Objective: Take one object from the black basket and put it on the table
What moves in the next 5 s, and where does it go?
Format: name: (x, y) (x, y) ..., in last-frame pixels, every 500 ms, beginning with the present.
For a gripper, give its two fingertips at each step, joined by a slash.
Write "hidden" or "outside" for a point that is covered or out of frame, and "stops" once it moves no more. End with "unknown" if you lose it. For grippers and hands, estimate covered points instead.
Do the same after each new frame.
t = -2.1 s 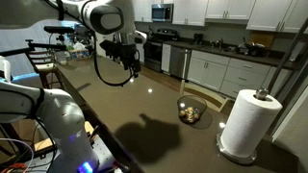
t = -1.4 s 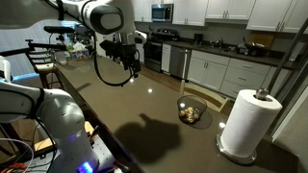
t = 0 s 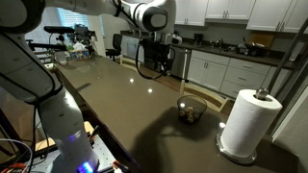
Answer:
gripper: (165, 76)/(156, 70) (174, 84)/(166, 78) (182, 89)/(174, 82) (185, 89)/(177, 82) (190, 97)/(183, 90) (192, 108)/(186, 100) (191, 114)/(185, 105) (191, 111)/(184, 103) (190, 112)/(184, 104) (191, 116)/(185, 108) (191, 115)/(188, 111)

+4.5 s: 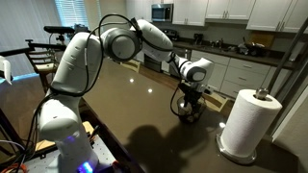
small gold-wrapped candy: (191, 110) (191, 111) (192, 112) (192, 108) (191, 105) (188, 99) (185, 93) (176, 88) (160, 90) (149, 94) (144, 102)
gripper: (191, 116)/(185, 108) (191, 115)/(187, 111) (191, 113)/(190, 112) (190, 111)/(190, 111) (190, 108)/(190, 107) (189, 104)/(189, 104) (185, 96)/(185, 95) (176, 89)/(176, 89) (161, 90)/(161, 89) (150, 95)/(149, 95) (151, 96)/(147, 95)

